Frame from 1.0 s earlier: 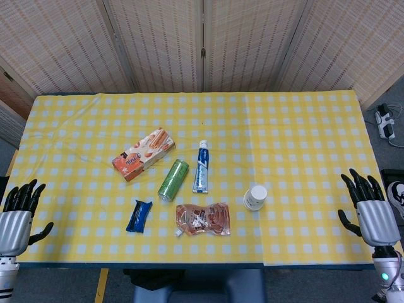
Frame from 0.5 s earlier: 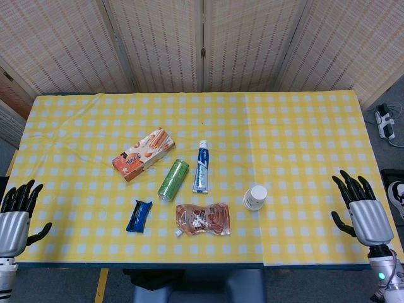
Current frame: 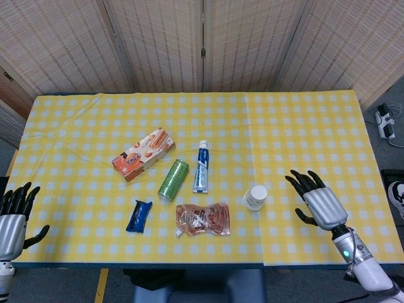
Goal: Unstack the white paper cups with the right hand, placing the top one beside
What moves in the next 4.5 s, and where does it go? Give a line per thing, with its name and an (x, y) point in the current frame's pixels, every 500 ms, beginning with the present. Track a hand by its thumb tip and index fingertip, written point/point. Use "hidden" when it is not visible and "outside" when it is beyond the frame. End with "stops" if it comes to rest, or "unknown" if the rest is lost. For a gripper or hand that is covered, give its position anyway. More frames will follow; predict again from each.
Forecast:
white paper cup: (256, 196) (256, 196) (256, 196) (256, 196) (256, 195) (263, 189) (285, 188) (284, 195) (282, 198) (280, 198)
right robot hand: (297, 210)/(286, 177) (266, 206)/(252, 180) (263, 203)/(251, 180) (262, 201)/(251, 182) (261, 200)/(252, 184) (270, 195)/(261, 176) (293, 194)/(285, 175) (292, 200)/(284, 183) (289, 202)/(282, 183) (290, 201)/(282, 173)

